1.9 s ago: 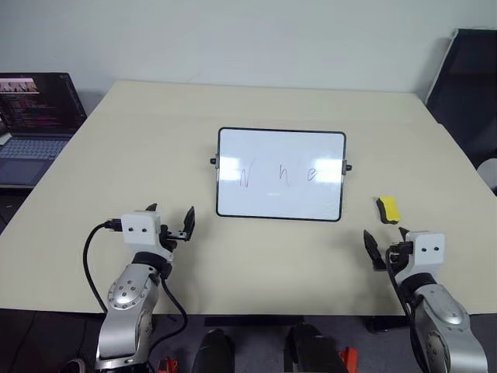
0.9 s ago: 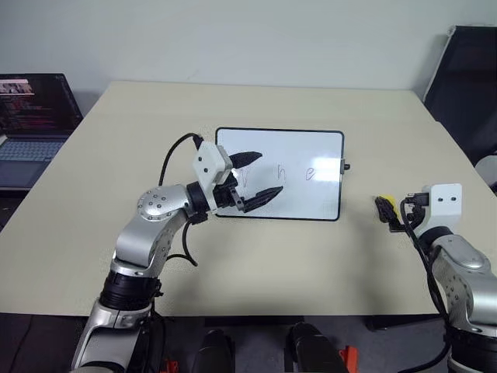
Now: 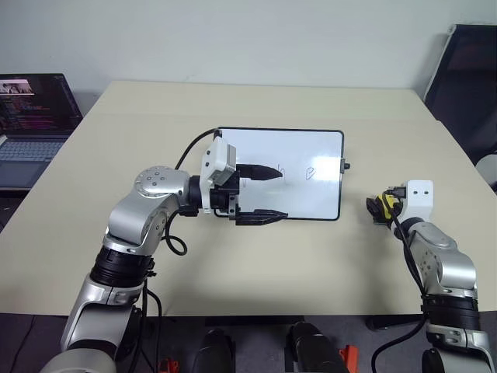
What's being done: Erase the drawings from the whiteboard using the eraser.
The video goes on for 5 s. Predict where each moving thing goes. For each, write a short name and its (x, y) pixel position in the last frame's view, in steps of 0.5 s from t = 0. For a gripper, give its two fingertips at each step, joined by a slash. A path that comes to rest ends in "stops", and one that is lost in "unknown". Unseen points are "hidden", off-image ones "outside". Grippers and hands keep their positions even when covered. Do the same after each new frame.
yellow and black eraser: (388, 209) (388, 209) (362, 195) (335, 167) (314, 183) (320, 169) (321, 170) (320, 182) (321, 185) (316, 194) (299, 190)
left gripper: (283, 175)/(288, 215) (280, 180)/(286, 219) (248, 186)/(264, 215) (249, 182)/(266, 211) (255, 181)/(272, 210) (258, 182)/(274, 211) (262, 182)/(278, 211) (262, 182)/(278, 213) (237, 187)/(257, 212) (219, 177)/(243, 197) (211, 176)/(238, 195)
right gripper: (367, 199)/(402, 195) (376, 200)/(394, 198) (348, 188)/(367, 185) (321, 163)/(339, 158) (301, 182)/(318, 174) (307, 168)/(323, 160) (309, 169)/(325, 161) (308, 180)/(325, 173) (305, 181)/(322, 174) (298, 189)/(315, 183) (282, 187)/(297, 179)

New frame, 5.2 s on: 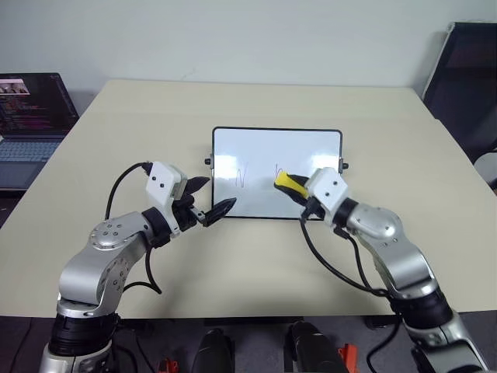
yellow and black eraser: (290, 184) (288, 171) (291, 166) (293, 168) (294, 173) (292, 183) (290, 201) (283, 205) (269, 186) (256, 166) (253, 167)
left gripper: (210, 179)/(237, 198) (212, 185)/(236, 207) (215, 189)/(238, 214) (217, 190)/(239, 215) (214, 188)/(236, 211) (200, 181)/(226, 201) (189, 178)/(217, 196) (184, 182)/(212, 199) (178, 184)/(206, 201) stops
right gripper: (273, 183)/(287, 174) (274, 172)/(287, 161) (279, 168)/(292, 157) (281, 170)/(293, 159) (280, 174)/(293, 163) (275, 182)/(289, 173) (270, 200)/(285, 191) (263, 204)/(279, 194) (253, 186)/(266, 176) (243, 169)/(254, 157) (241, 169)/(250, 157)

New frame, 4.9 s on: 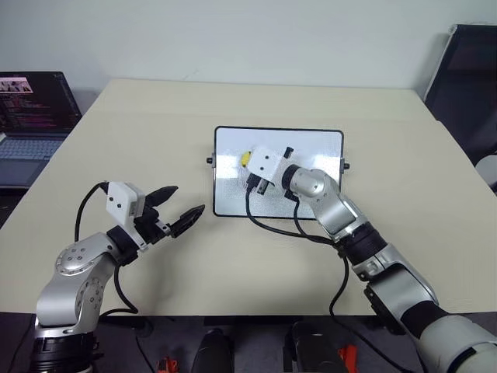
yellow and black eraser: (254, 163) (248, 180) (245, 197) (254, 162) (259, 157) (265, 153) (289, 164) (328, 186) (367, 208) (374, 219) (377, 221)
left gripper: (178, 187)/(205, 204) (179, 185)/(206, 203) (181, 181)/(207, 200) (186, 183)/(211, 204) (188, 184)/(213, 204) (190, 184)/(214, 205) (213, 184)/(233, 210) (250, 185)/(263, 218) (287, 185)/(293, 225) (313, 193)/(312, 235) (312, 186)/(315, 227)
right gripper: (241, 166)/(252, 154) (237, 184)/(242, 171) (234, 202)/(236, 188) (242, 167)/(250, 153) (248, 162)/(256, 148) (253, 157)/(261, 144) (277, 165)/(288, 155) (315, 183)/(329, 177) (353, 200)/(371, 199) (362, 212)/(381, 210) (363, 213)/(394, 209)

